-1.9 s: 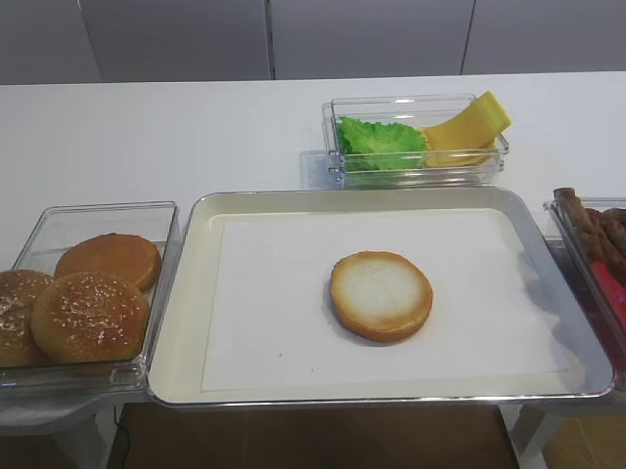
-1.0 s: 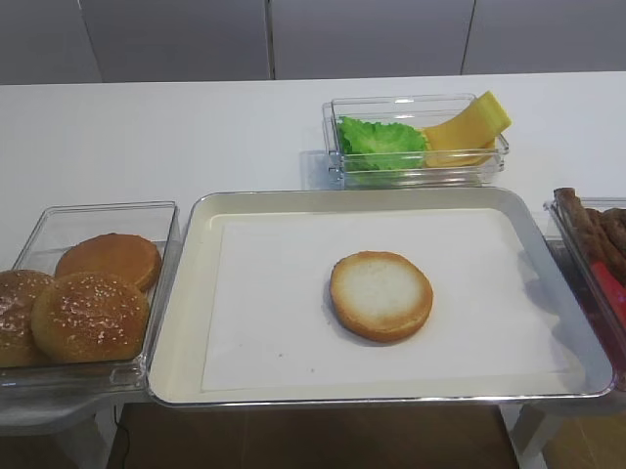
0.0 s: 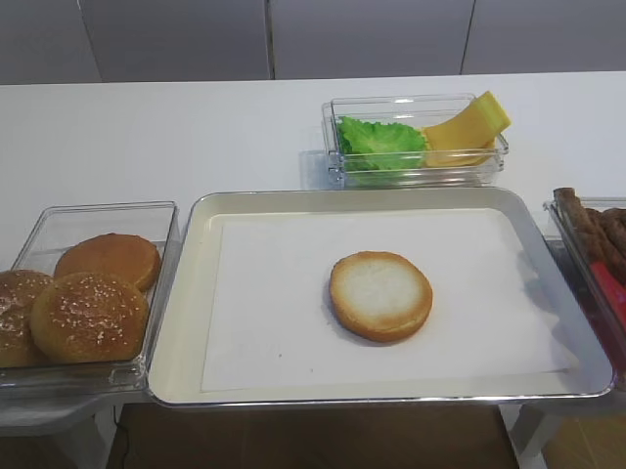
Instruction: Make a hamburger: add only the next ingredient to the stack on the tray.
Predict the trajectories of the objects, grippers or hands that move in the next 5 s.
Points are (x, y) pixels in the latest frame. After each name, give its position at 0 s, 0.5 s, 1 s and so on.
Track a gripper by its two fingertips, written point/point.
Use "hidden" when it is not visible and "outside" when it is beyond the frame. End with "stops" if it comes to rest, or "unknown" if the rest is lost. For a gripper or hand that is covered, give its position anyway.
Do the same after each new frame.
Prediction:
red tomato slice: (612, 295) (612, 295) (612, 295) (612, 295) (612, 295) (612, 298) (612, 298) (615, 278) (622, 210) (584, 180) (487, 212)
black robot gripper: outside outside outside (614, 283)/(624, 274) (602, 300)/(624, 290) (607, 304)/(624, 294) (610, 302)/(624, 296) (618, 291)/(624, 286) outside (595, 164)/(604, 158) (487, 200)/(498, 193)

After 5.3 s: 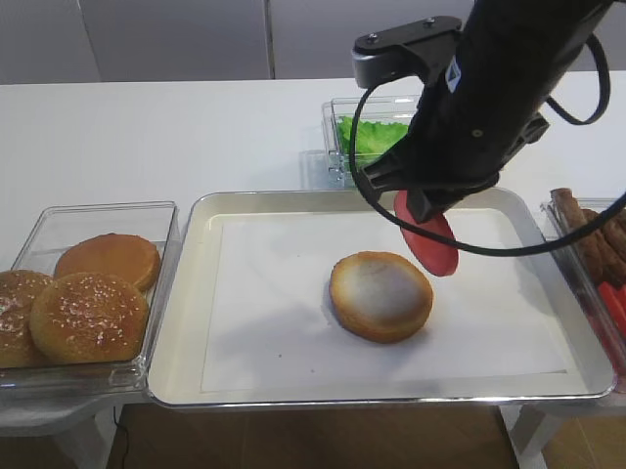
red tomato slice: (425, 234) (416, 244) (414, 247) (408, 260) (395, 274) (382, 284) stops
black robot gripper: (418, 223)/(430, 215) (407, 235)/(420, 227) (404, 240)/(419, 232) (395, 253)/(429, 238) (381, 265)/(437, 244) (369, 273)/(441, 248) (383, 280)/(452, 252) (471, 225)/(540, 208) (603, 163)/(618, 155) outside outside

